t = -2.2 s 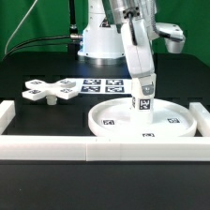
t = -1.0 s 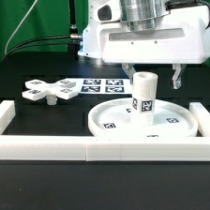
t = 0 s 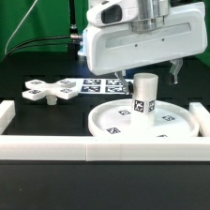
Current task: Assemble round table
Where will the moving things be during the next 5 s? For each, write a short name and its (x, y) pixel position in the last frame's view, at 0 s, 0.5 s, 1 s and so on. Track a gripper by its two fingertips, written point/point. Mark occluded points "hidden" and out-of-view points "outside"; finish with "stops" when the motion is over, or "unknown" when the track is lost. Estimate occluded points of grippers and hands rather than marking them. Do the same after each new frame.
gripper: (133, 92)/(168, 84) (137, 95)/(162, 85) (143, 98)/(157, 87) (145, 99)/(149, 87) (145, 98)/(144, 89) (144, 97)/(144, 90) (139, 97)/(147, 90) (134, 96)/(152, 91) (133, 95)/(156, 93) (132, 94)/(156, 94) (134, 93)/(154, 95)

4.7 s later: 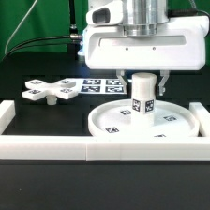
gripper: (133, 94)/(156, 94) (136, 92)/(153, 96) (134, 91)/(159, 97) (135, 74)/(167, 76) (133, 73)/(165, 74) (126, 75)/(162, 73) (118, 78)/(152, 73) (68, 78)/(101, 73) (62, 77)/(96, 74) (46, 75)/(80, 73) (32, 79)/(65, 78)

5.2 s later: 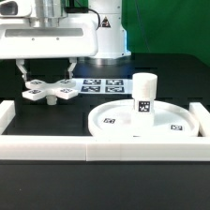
white cross-shaped table base: (51, 90) (51, 90) (51, 90) (51, 90) (50, 90) (51, 90) (69, 87) (100, 76) (107, 71) (112, 55) (132, 52)
gripper: (29, 81)/(62, 79) (33, 85)/(65, 83) (33, 85)/(64, 84) (34, 88)/(65, 86) (35, 91)/(66, 89) (39, 91)/(61, 90) (51, 90)/(72, 88) (88, 76)/(111, 75) (94, 72)/(117, 70) (98, 58)/(122, 55) (130, 48)/(155, 46)

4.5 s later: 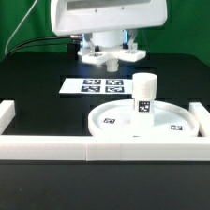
white cross-shaped table base: (112, 55) (132, 52) (147, 52) (146, 59) (145, 65) (145, 69) stops
gripper: (98, 58)/(122, 55) (130, 48)/(155, 46) (134, 54)/(158, 51) (136, 60)/(160, 57) (132, 65)/(156, 63) (132, 70)/(156, 67) (132, 70)/(156, 68) (131, 70)/(155, 68) (133, 69)/(158, 69) (135, 68)/(157, 70) (138, 68)/(154, 70)

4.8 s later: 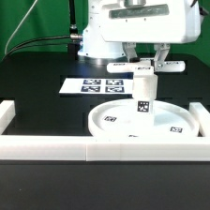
gripper: (137, 68)/(155, 70) (141, 68)/(151, 71) (147, 68)/(144, 72) (148, 65)/(143, 72) (152, 53)/(151, 57) (143, 54)/(165, 54) (139, 56)/(170, 54) (136, 56)/(176, 52) (134, 57)/(171, 52) (144, 61)/(167, 56) (146, 63)/(157, 56)

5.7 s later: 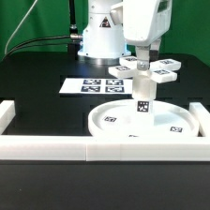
gripper: (145, 68)/(152, 61) (142, 74)/(149, 65) (143, 73)/(148, 67) (139, 73)/(151, 68) (132, 72)/(154, 69) (133, 71)/(159, 71) (134, 71)/(158, 72) (137, 70)/(154, 73) (142, 70)/(149, 75) (147, 70)/(143, 75) (149, 69)/(142, 75)

